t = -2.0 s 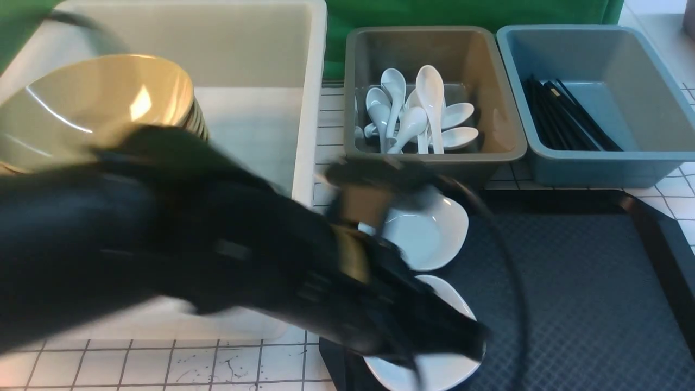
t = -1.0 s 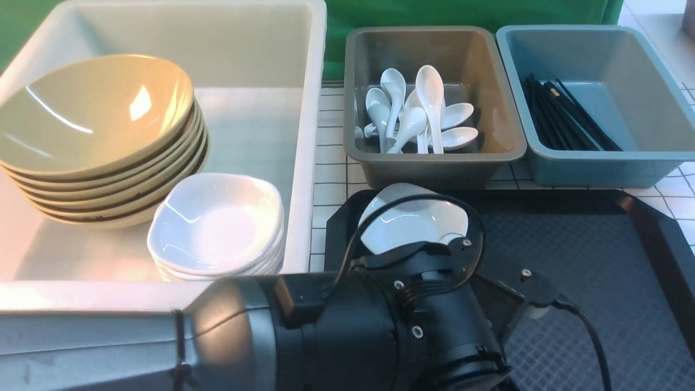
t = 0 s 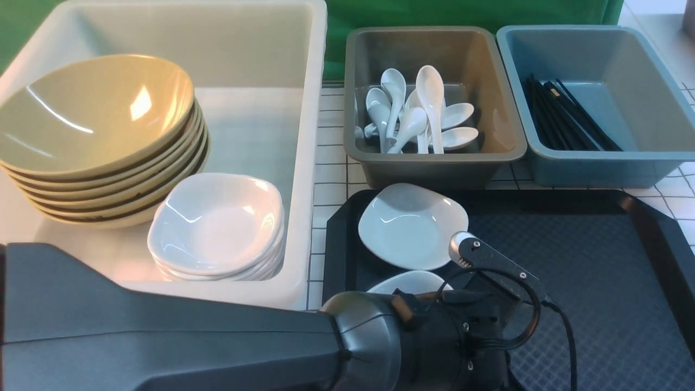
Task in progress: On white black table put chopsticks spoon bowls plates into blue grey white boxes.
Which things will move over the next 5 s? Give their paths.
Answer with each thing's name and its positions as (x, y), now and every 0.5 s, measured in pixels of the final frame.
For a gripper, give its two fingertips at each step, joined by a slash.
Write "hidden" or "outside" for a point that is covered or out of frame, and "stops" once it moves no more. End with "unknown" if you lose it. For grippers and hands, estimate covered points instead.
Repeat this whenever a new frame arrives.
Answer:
small white square dish: (415, 325) hidden hidden (202, 195) (212, 214) (216, 219) stops
small white square dish: (413, 225) (413, 223) (413, 223) (413, 223) (413, 223) (413, 223) (413, 223) (413, 223) (405, 218) (413, 176) (246, 184)
robot's left gripper: (447, 337)/(473, 363) (486, 323)/(487, 324) (442, 191)/(444, 192) (248, 182)/(249, 183) (249, 208)/(268, 219) (344, 178)/(382, 198) (454, 236)/(483, 260) (426, 239)/(452, 267) (437, 245)/(440, 249) (499, 183)/(501, 184) (290, 159)/(292, 161)

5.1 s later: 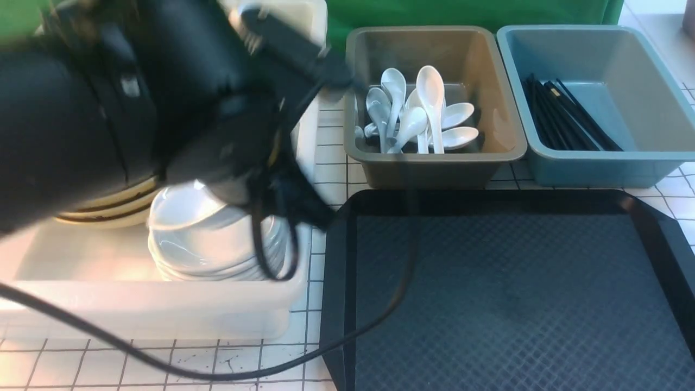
small white square dish: (203, 189) (195, 207) (213, 216) stops
robot's left gripper: (266, 180)/(268, 182) (246, 215)/(260, 226) (205, 175)/(272, 201) (192, 294)/(192, 294) (226, 362)/(226, 363) outside outside outside outside (122, 339)/(122, 339) (78, 357)/(78, 357)

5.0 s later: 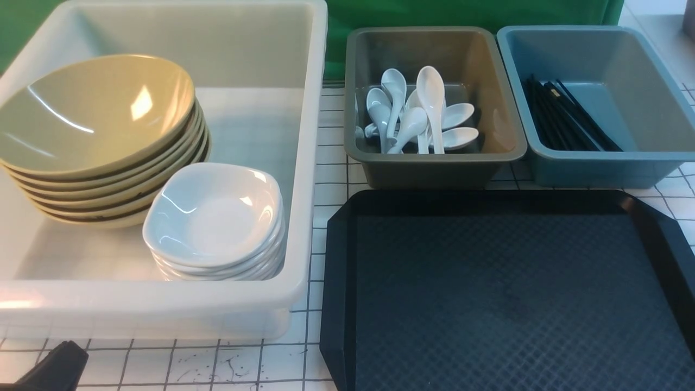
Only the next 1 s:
robot's left gripper: (78, 357)/(78, 357) (64, 358)/(64, 358) (64, 358)/(64, 358)

